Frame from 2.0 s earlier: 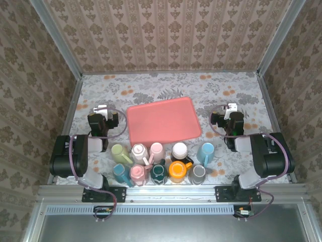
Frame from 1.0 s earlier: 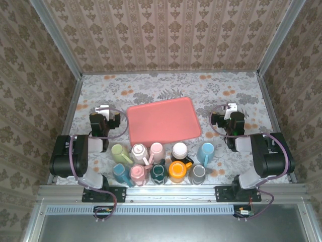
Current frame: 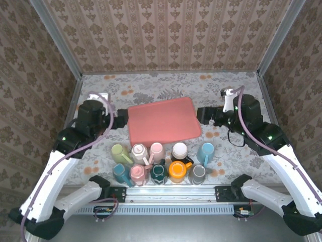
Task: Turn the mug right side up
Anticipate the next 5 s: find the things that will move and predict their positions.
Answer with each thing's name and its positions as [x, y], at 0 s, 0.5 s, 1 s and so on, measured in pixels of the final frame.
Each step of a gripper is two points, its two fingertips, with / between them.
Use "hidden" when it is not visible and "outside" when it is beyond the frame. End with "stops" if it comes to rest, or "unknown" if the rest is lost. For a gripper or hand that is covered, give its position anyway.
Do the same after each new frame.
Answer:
light green mug: [120, 154] [120, 154] [120, 154] [120, 154] [121, 154] [110, 131] [126, 116] [146, 99] [147, 103] [154, 102] [177, 103]
robot's left gripper: [102, 110]/[124, 111] [100, 150]/[118, 140] [108, 154]/[124, 143] [113, 159]/[126, 148] [115, 160]/[126, 150] [105, 136]/[116, 126] [128, 109]/[135, 105] [145, 101]/[148, 102] [147, 104]/[149, 106] [130, 111]/[141, 114] [121, 126]/[136, 127]
robot's right gripper: [198, 109]/[217, 108] [196, 127]/[215, 131] [193, 136]/[211, 140] [191, 137]/[209, 141] [190, 139]/[207, 143] [188, 135]/[204, 138] [166, 120]/[175, 120] [155, 115]/[159, 114] [154, 114]/[154, 114] [166, 109]/[167, 109] [184, 111]/[186, 110]

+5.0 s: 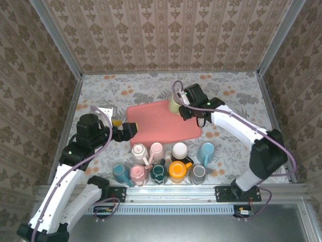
light green mug: [177, 103] [184, 101] [186, 99] stops
pale pink mug: [157, 153] [157, 153] [157, 153] [157, 153] [157, 153] [157, 153] [156, 153] [156, 153] [152, 140] [149, 125] [152, 115]
robot's left gripper: [122, 122]/[136, 124] [118, 132]/[133, 135] [119, 135]/[133, 137] [119, 134]/[134, 137] [120, 135]/[136, 137] [146, 135]/[162, 146] [152, 136]/[167, 146] [153, 144]/[165, 152] [154, 144]/[163, 150] [141, 120]/[152, 123] [145, 113]/[150, 112]
robot's right gripper: [182, 111]/[184, 110] [189, 107]/[191, 107] [190, 106]/[192, 105] [187, 104]/[196, 102] [190, 99]/[200, 98] [202, 112]/[212, 111] [208, 123]/[219, 122] [207, 127]/[218, 126] [206, 128]/[217, 126] [199, 127]/[209, 125] [176, 122]/[180, 122]

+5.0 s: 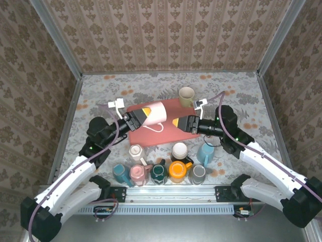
pale pink mug: [152, 115] [152, 112] [150, 111] [149, 111] [162, 105] [167, 105] [169, 102] hidden hidden [172, 100] [172, 100]
robot's left gripper: [146, 110]/[149, 109] [145, 106]/[146, 106] [143, 106]/[144, 106] [136, 109]/[139, 111] [117, 121]/[134, 122] [109, 124]/[127, 128] [106, 124]/[124, 127] [106, 125]/[125, 128] [106, 125]/[125, 128] [108, 125]/[126, 128] [113, 126]/[131, 131]
robot's right gripper: [173, 122]/[177, 122] [161, 126]/[163, 125] [154, 124]/[154, 123] [153, 123]/[153, 123] [167, 115]/[170, 114] [173, 114]/[175, 113] [176, 111]/[178, 110] [175, 108]/[178, 107] [172, 108]/[180, 106] [175, 104]/[184, 101] [195, 126]/[214, 126]

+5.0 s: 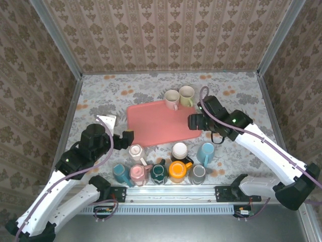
light blue mug: [206, 153] [206, 153] [205, 153] [207, 143] [196, 113] [179, 102] [175, 101] [172, 103] [166, 102] [159, 106] [156, 108]
robot's left gripper: [113, 126]/[131, 130] [113, 126]/[131, 131] [113, 127]/[131, 132] [113, 126]/[131, 131] [139, 121]/[152, 123] [158, 118]/[162, 119] [168, 115]/[167, 115] [169, 116]/[169, 116] [165, 118]/[165, 118] [153, 115]/[154, 116] [151, 116]/[153, 116]
robot's right gripper: [192, 121]/[209, 120] [198, 143]/[218, 143] [200, 148]/[214, 150] [205, 140]/[218, 143] [199, 110]/[210, 112] [184, 97]/[189, 99] [182, 95]/[183, 98] [179, 98]/[180, 101] [186, 101]/[191, 103] [196, 109]/[210, 111] [199, 115]/[215, 117]

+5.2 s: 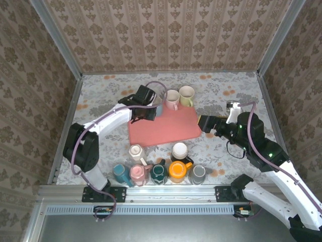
gray mug: [198, 174] [198, 174] [198, 174] [198, 174] [198, 174] [198, 174] [198, 174] [198, 174] [197, 173] [198, 170] [196, 139]
robot's left gripper: [150, 114]/[152, 114] [153, 111]/[155, 112] [150, 108]/[156, 109] [146, 110]/[156, 112] [144, 113]/[154, 117] [144, 120]/[154, 126] [143, 121]/[152, 127] [142, 120]/[151, 126] [142, 120]/[151, 126] [142, 120]/[151, 126] [146, 119]/[155, 123]
robot's right gripper: [200, 117]/[216, 117] [202, 120]/[218, 120] [200, 121]/[217, 121] [195, 129]/[211, 126] [188, 159]/[202, 149] [197, 173]/[197, 151] [199, 177]/[196, 157] [202, 179]/[200, 162] [198, 178]/[196, 163] [202, 175]/[200, 160] [189, 140]/[198, 128]

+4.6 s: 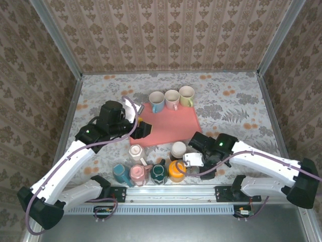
gray mug: [198, 169] [195, 132] [192, 95] [191, 95] [191, 96] [186, 98] [166, 105] [146, 113] [134, 114] [136, 108] [140, 106]
robot's left gripper: [142, 120]/[151, 126] [147, 118]/[156, 122] [175, 109]/[178, 109] [180, 107]/[179, 108] [184, 111]/[182, 114] [190, 112]/[189, 112] [179, 110]/[179, 110] [154, 124]/[156, 124] [133, 131]/[136, 131] [136, 120]/[138, 120] [139, 117]/[142, 117]
robot's right gripper: [202, 174]/[201, 159] [187, 136]/[196, 125] [187, 97]/[193, 98] [193, 96]/[195, 96] [192, 97]/[195, 96] [187, 98]/[190, 99] [189, 101]/[193, 102] [192, 108]/[202, 108] [187, 115]/[199, 115] [187, 118]/[200, 116] [188, 118]/[202, 116]

